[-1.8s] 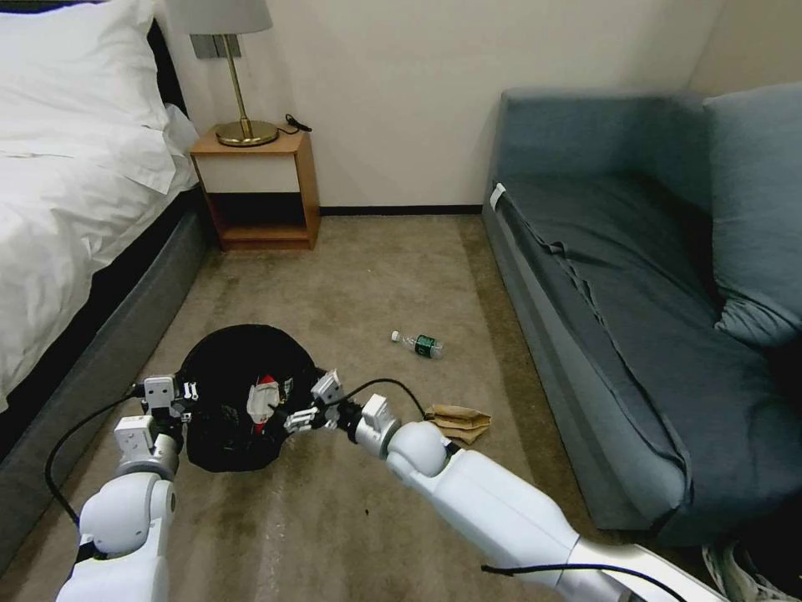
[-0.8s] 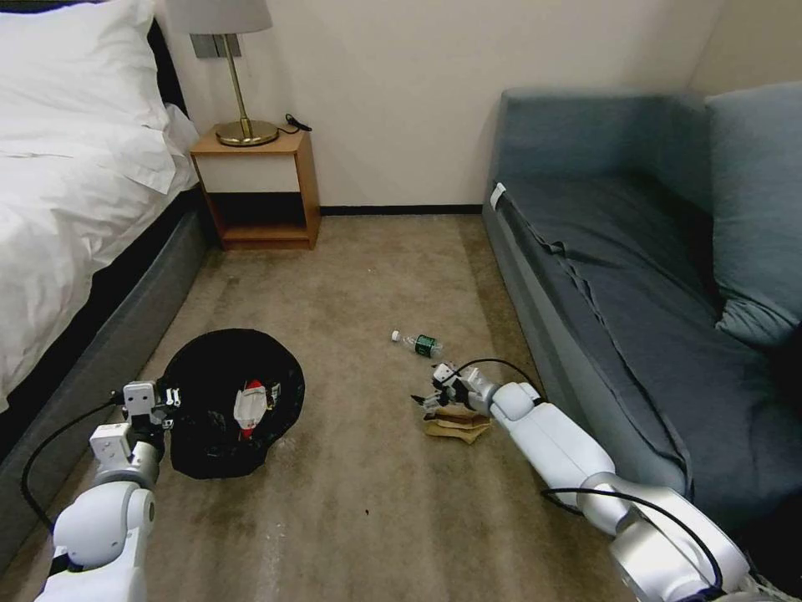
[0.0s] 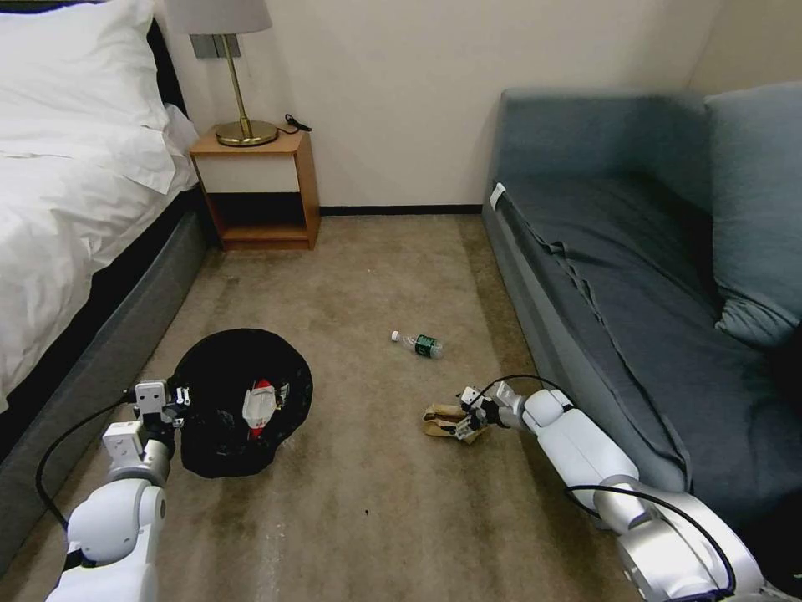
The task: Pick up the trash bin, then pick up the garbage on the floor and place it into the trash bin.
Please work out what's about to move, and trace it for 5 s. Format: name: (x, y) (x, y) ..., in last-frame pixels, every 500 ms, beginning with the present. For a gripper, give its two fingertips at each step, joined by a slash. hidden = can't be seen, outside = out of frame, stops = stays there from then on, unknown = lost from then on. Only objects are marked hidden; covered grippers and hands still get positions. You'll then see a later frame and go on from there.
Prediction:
crumpled brown paper bag: (456, 424) (456, 424) (454, 425) (450, 426) (445, 406) (435, 353) (365, 304) (263, 306) (246, 354) (222, 378) (236, 410)
robot's right gripper: (459, 396)/(444, 428) (458, 408)/(441, 438) (449, 416)/(438, 433) (444, 421)/(443, 422) (443, 409)/(443, 409) (438, 351)/(438, 351) (380, 296)/(379, 296) (263, 300)/(263, 300) (243, 350)/(243, 350) (225, 360)/(218, 382) (231, 316)/(210, 365)

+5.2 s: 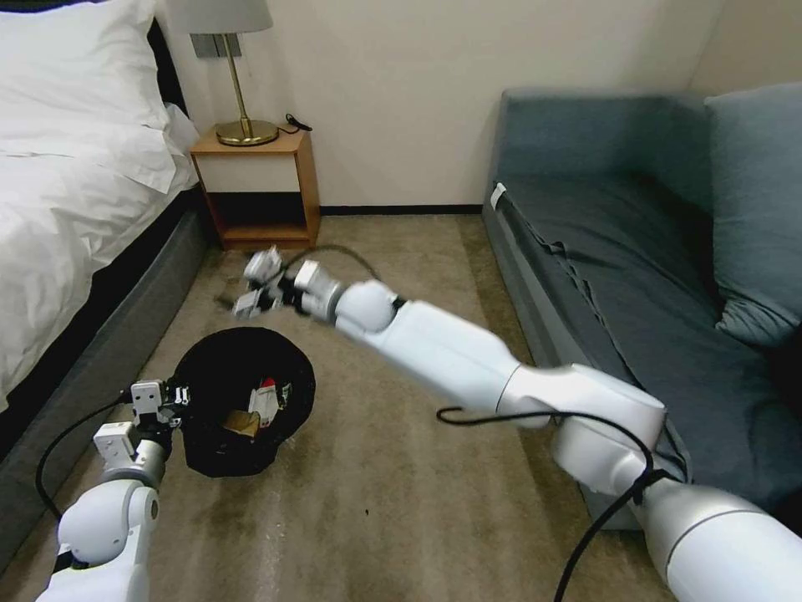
clear plastic bottle with green label: (419, 344) (419, 344) (419, 344) (419, 344) (419, 344) (419, 349) (420, 362) (421, 377) (423, 396) (424, 420) (426, 438)
robot's right gripper: (241, 266)/(213, 312) (357, 158)/(316, 181) (428, 254)/(390, 266) (439, 329)/(402, 341) (439, 339)/(404, 351) (437, 335)/(401, 348) (435, 335)/(400, 349) (433, 340)/(398, 354) (432, 345)/(397, 360) (426, 354)/(392, 370) (422, 370)/(390, 390)

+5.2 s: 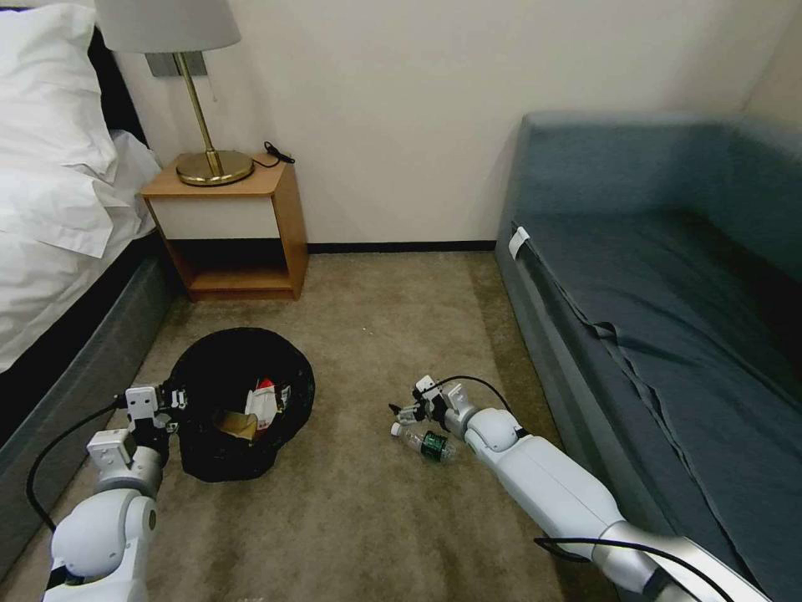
trash bin with black liner: (242, 404) (247, 406) (254, 409) (253, 410) (252, 409) (251, 409) (253, 411) (257, 411) stops
crumpled brown paper bag: (236, 424) (241, 426) (248, 429) (246, 430) (244, 429) (243, 429) (246, 431) (249, 431) stops
clear plastic bottle with green label: (426, 443) (426, 443) (426, 443) (426, 443) (425, 440) (424, 435) (423, 393) (414, 340) (380, 298) (320, 304) (266, 359)
robot's left gripper: (178, 377)/(182, 376) (181, 378)/(185, 378) (193, 382)/(196, 382) (192, 384)/(195, 383) (191, 381)/(194, 381) (188, 381)/(191, 380) (192, 382)/(195, 381) (195, 383)/(198, 383) stops
robot's right gripper: (420, 382)/(390, 404) (419, 407)/(401, 440) (427, 423)/(412, 458) (430, 423)/(415, 451) (425, 434)/(420, 443) (421, 431)/(418, 438) (423, 395)/(419, 401) (418, 337)/(414, 344) (381, 286)/(377, 294) (320, 303)/(317, 313) (270, 356)/(268, 368)

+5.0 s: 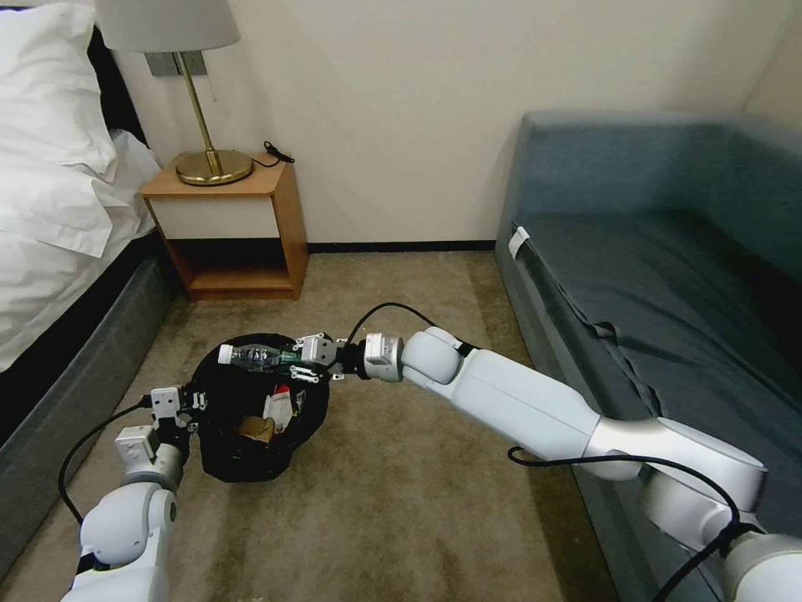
trash bin with black liner: (261, 408) (261, 408) (262, 408) (259, 408) (254, 404) (239, 392) (227, 391) (222, 401) (214, 407) stops
crumpled brown paper bag: (254, 428) (254, 428) (256, 430) (253, 431) (253, 428) (242, 416) hidden hidden hidden hidden hidden
clear plastic bottle with green label: (266, 359) (278, 366) (243, 405) (233, 411) (230, 410) (224, 406) (217, 410) hidden hidden hidden hidden
robot's left gripper: (199, 380)/(202, 380) (200, 381)/(203, 380) (201, 381)/(204, 380) (199, 381)/(202, 381) (195, 385)/(198, 385) (173, 372)/(176, 371) (165, 383)/(167, 382) (159, 392)/(175, 382) (135, 410)/(175, 386) (118, 406)/(168, 383) (111, 365)/(167, 348)
robot's right gripper: (270, 356)/(268, 368) (283, 358)/(278, 381) (288, 344)/(278, 395) (301, 309)/(269, 350) (340, 303)/(294, 317) (415, 310)/(374, 317) (429, 340)/(388, 348) (437, 347)/(396, 355) (430, 350)/(389, 357) (433, 355)/(392, 362) (444, 350)/(402, 355)

